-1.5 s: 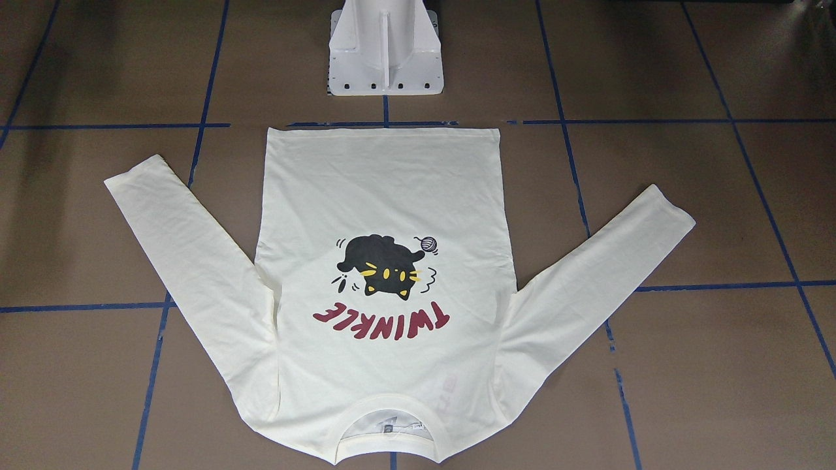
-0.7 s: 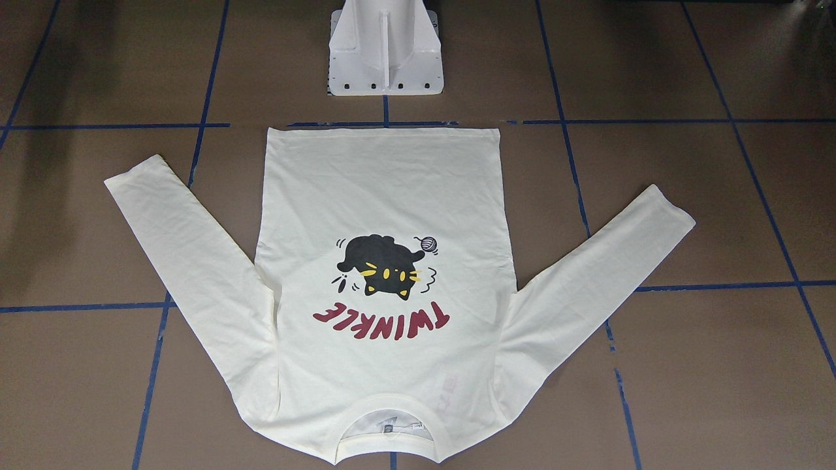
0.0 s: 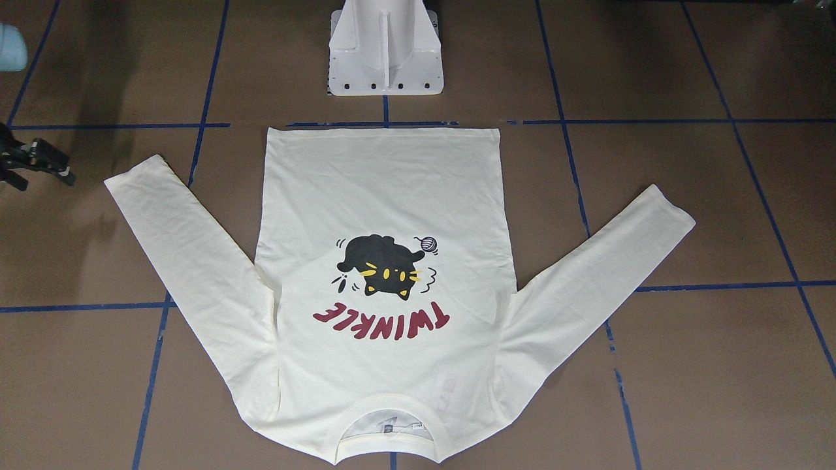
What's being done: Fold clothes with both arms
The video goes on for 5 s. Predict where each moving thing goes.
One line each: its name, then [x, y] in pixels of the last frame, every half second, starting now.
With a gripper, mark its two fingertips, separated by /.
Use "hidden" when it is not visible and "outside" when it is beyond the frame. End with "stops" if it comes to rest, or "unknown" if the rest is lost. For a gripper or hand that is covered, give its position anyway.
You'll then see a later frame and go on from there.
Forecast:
white long-sleeved cat print shirt: [388, 290] [388, 290] [388, 290] [388, 290] [388, 290] [388, 290] [394, 294] [401, 298] stops
robot's left gripper: outside outside outside outside outside outside outside outside outside/[789, 146] [736, 203]/[690, 190] [688, 231]/[650, 230]
robot's right gripper: [68, 183]/[23, 188] [115, 180]/[78, 179] [119, 182]/[89, 180] [128, 184]/[99, 182] [118, 185]/[113, 185] [128, 175]/[128, 175] [228, 202]/[228, 202] [433, 256]/[433, 256] [527, 240]/[525, 240] [540, 253]/[511, 253] [424, 252]/[374, 248]

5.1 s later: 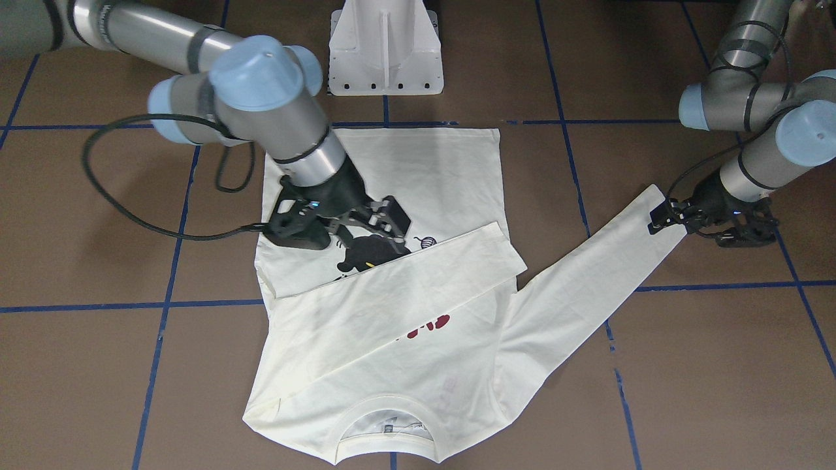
white long-sleeved cat print shirt: [406, 298] [406, 298] [406, 298] [406, 298] [406, 298] [405, 298] [404, 298] [398, 299] [393, 299] stops
robot's left gripper: [687, 232]/[651, 232] [702, 230]/[672, 233] [705, 226]/[676, 229] [701, 227]/[677, 229] [700, 227]/[680, 229] [688, 228]/[687, 228] [660, 214]/[660, 214] [600, 200]/[599, 200] [436, 187]/[435, 187] [302, 244]/[302, 244] [274, 266]/[248, 266]
robot's right gripper: [403, 249]/[355, 244] [335, 229]/[290, 226] [333, 227]/[288, 225] [333, 227]/[288, 225] [335, 221]/[289, 220] [329, 220]/[283, 219] [311, 219]/[266, 218] [195, 235]/[151, 234] [85, 237]/[40, 237] [38, 210]/outside [40, 205]/outside

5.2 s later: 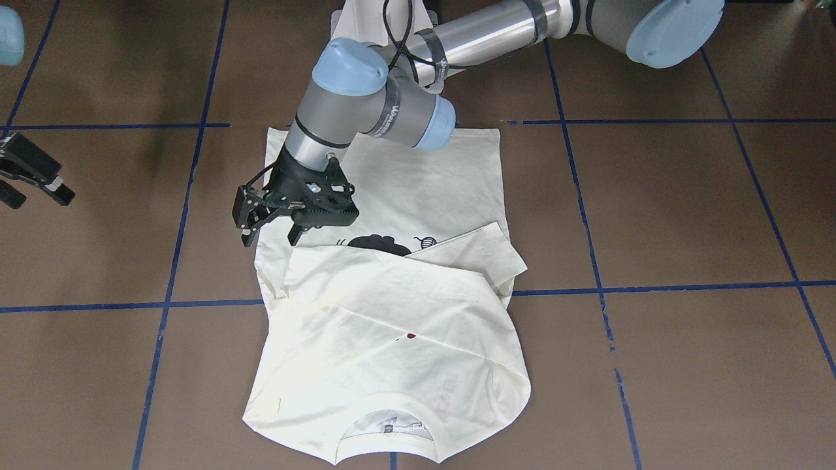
robot's left gripper: [288, 245]/[246, 245] [384, 173]/[344, 167] [448, 131]/[409, 123] [454, 125]/[412, 116] [456, 126]/[413, 118] [457, 126]/[414, 118] [458, 127]/[415, 118] [468, 123]/[429, 120] [483, 111]/[448, 114] [477, 105]/[445, 112] [489, 120]/[460, 130]
robot's right gripper: [71, 201]/[25, 204] [198, 184]/[157, 183] [281, 152]/[248, 146] [287, 139]/[262, 129] [280, 137]/[260, 127] [277, 136]/[265, 130] [273, 133]/[272, 132] [274, 125]/[274, 125] [279, 114]/[279, 114] stops

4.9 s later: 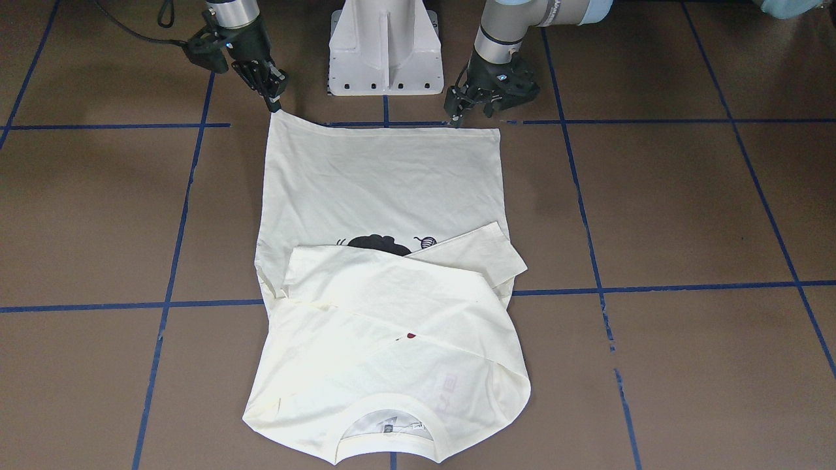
white long-sleeved cat print shirt: [385, 298] [385, 298] [385, 298] [385, 295] [382, 278] [380, 262] [378, 250] [379, 281] [380, 302] [379, 307] [379, 309]
robot's left gripper: [486, 119]/[456, 128] [505, 124]/[477, 135] [504, 129]/[483, 138] [499, 133]/[490, 137] [486, 126]/[486, 126] [477, 80]/[477, 80] [484, 84]/[483, 84] [478, 180]/[478, 181] [505, 267]/[504, 267] [516, 322]/[516, 322] [521, 341]/[519, 341]
robot's right gripper: [276, 112]/[276, 112] [275, 113]/[275, 113] [275, 113]/[275, 113] [275, 113]/[275, 113] [270, 111]/[270, 111] [263, 83]/[263, 83] [261, 106]/[261, 106] [265, 219]/[265, 219] [245, 313]/[245, 313] [237, 362]/[237, 362] [238, 370]/[238, 370]

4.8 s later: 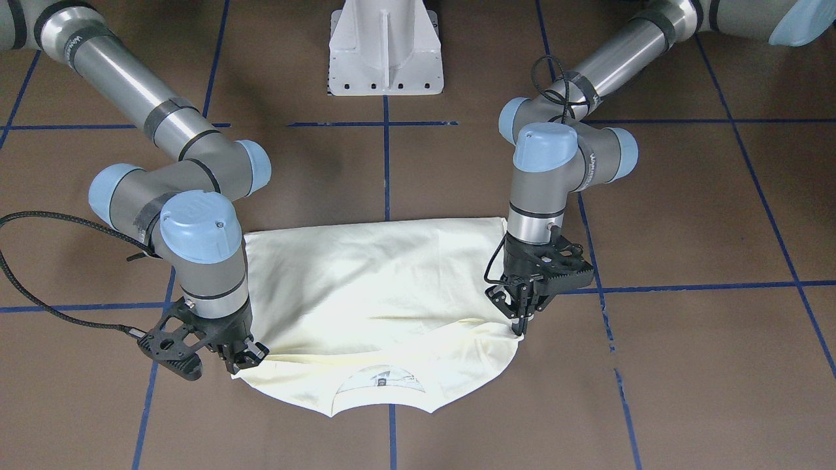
white long-sleeved cat print shirt: [379, 309] [378, 309] [378, 309] [378, 309] [378, 309] [378, 309] [367, 292] [338, 245] [316, 201] [302, 170] [302, 170]
robot's left gripper: [518, 335]/[517, 335] [529, 346]/[520, 348] [539, 344]/[515, 349] [540, 342]/[516, 346] [541, 341]/[518, 345] [541, 341]/[518, 345] [540, 341]/[517, 345] [509, 320]/[487, 322] [464, 236]/[437, 236] [439, 187]/[411, 183] [456, 156]/[423, 157]
robot's right gripper: [235, 369]/[235, 369] [241, 367]/[240, 366] [254, 299]/[230, 290] [259, 246]/[235, 236] [259, 244]/[235, 234] [259, 243]/[238, 234] [254, 228]/[253, 228] [250, 146]/[249, 146] [243, 50]/[242, 50] [263, 43]/[239, 38] [270, 131]/[234, 120]

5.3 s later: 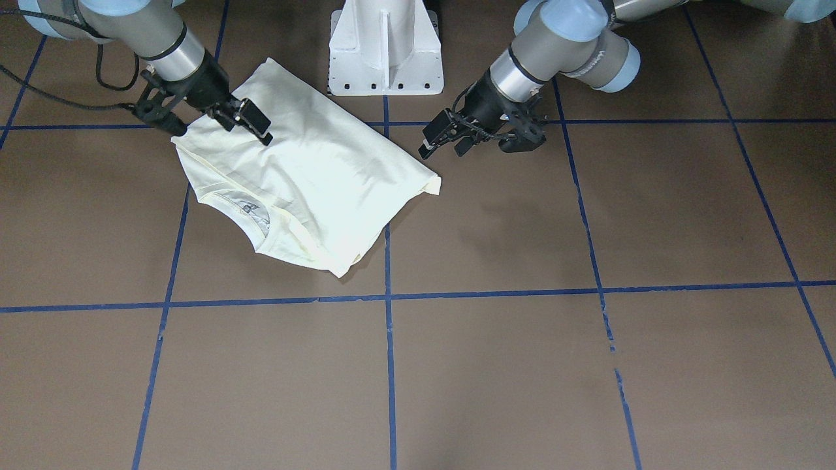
white long-sleeved cat print shirt: [302, 170] [302, 170] [302, 171] [302, 172] [312, 187] [341, 231] [370, 275] [384, 295] stops
robot's left gripper: [444, 155]/[411, 161] [440, 167]/[412, 175] [437, 174]/[416, 181] [432, 175]/[417, 179] [432, 189]/[431, 190] [458, 297]/[456, 297] [460, 382]/[456, 383] [475, 318]/[446, 319] [482, 296]/[453, 296] stops
robot's right gripper: [258, 180]/[224, 165] [253, 189]/[219, 175] [252, 193]/[218, 178] [259, 200]/[225, 185] [258, 202]/[224, 186] [273, 203]/[239, 190] [314, 190]/[277, 182] [330, 187]/[294, 177] [333, 185]/[304, 174] [332, 185]/[306, 175] [323, 182]/[320, 181]

